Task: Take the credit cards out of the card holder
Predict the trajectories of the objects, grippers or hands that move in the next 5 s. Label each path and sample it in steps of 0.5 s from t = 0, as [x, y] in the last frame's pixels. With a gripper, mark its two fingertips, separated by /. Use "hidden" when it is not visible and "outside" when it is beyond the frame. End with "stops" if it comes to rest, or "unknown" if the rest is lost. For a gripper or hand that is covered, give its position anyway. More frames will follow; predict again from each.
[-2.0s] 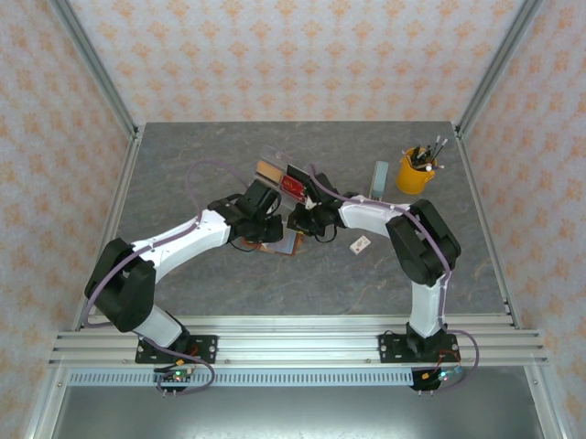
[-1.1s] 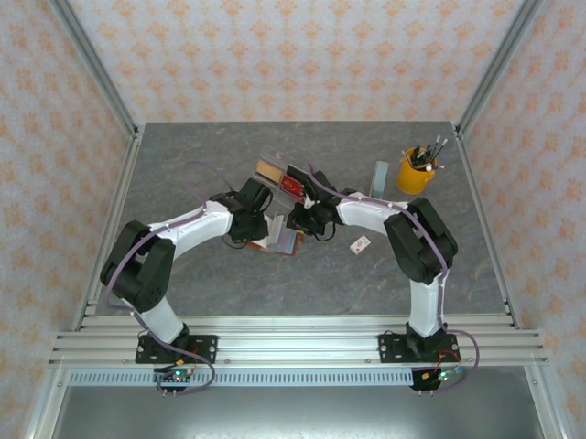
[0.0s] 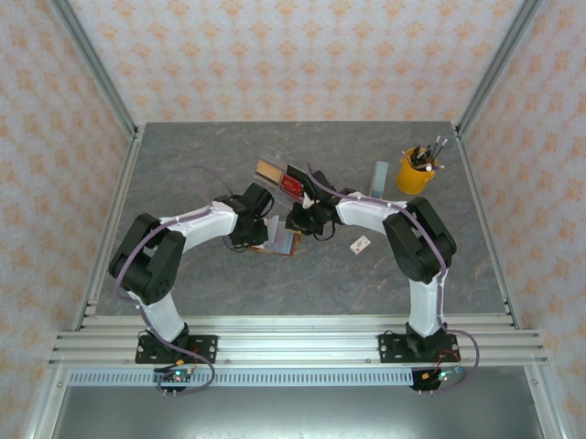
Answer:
robot's left gripper: [253, 241]/[257, 241] [253, 243]/[256, 242] [252, 244]/[255, 243] [240, 238]/[244, 237] [229, 236]/[236, 233] [241, 240]/[250, 236] [241, 239]/[252, 234] [241, 239]/[252, 235] [245, 242]/[255, 237] [249, 242]/[261, 237] [258, 236]/[264, 233]
robot's right gripper: [287, 228]/[291, 229] [277, 223]/[281, 225] [267, 221]/[273, 224] [255, 220]/[263, 224] [249, 223]/[260, 227] [267, 226]/[276, 228] [272, 231]/[281, 233] stops

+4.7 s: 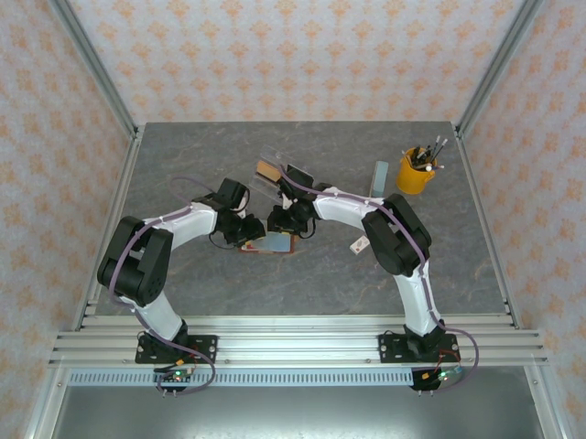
robot's left gripper: [254, 240]/[262, 237] [260, 234]/[267, 231] [278, 233]/[286, 230] [274, 237]/[282, 234] [248, 221]/[252, 219] [243, 232]/[245, 231] stops
robot's right gripper: [271, 231]/[280, 232] [273, 230]/[281, 231] [299, 210]/[308, 214] [293, 205]/[303, 209] [271, 214]/[276, 216] [264, 225]/[268, 226] [264, 230]/[267, 231] [262, 231]/[265, 232] [264, 231]/[264, 232] [271, 232]/[271, 232] [271, 232]/[271, 232]

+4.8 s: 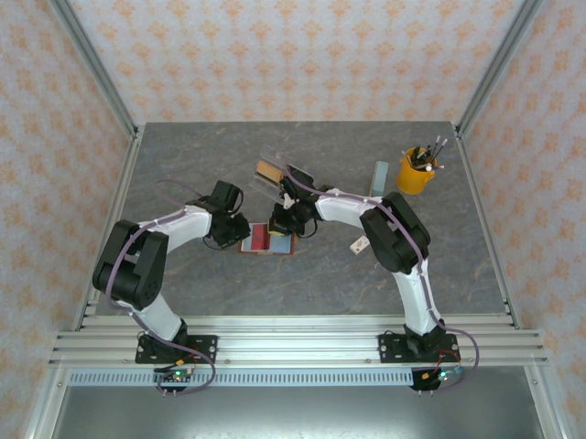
red credit card: [260, 236] [260, 236] [259, 236] [264, 235] [284, 217] [291, 189] [294, 175] [295, 181] stops
robot's left gripper: [242, 238]/[245, 236] [249, 238]/[250, 237] [250, 239]/[251, 238] [249, 239]/[251, 238] [237, 232]/[248, 226] [198, 231]/[228, 219] [184, 232]/[216, 220] stops
robot's right gripper: [271, 232]/[271, 232] [270, 231]/[272, 232] [267, 232]/[271, 234] [272, 232]/[272, 232] [290, 212]/[290, 212] [297, 165]/[297, 165] [295, 174]/[295, 174] [298, 178]/[298, 178] [297, 180]/[297, 180] [295, 181]/[297, 178] [296, 178]/[309, 170]

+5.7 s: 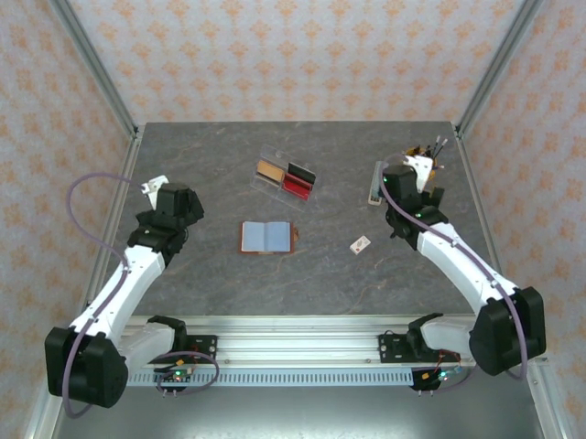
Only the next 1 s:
robot's left gripper: [152, 214]/[186, 200] [159, 216]/[192, 208] [174, 206]/[207, 203]
robot's right gripper: [396, 178]/[431, 187] [411, 200]/[442, 212] [398, 201]/[430, 209]

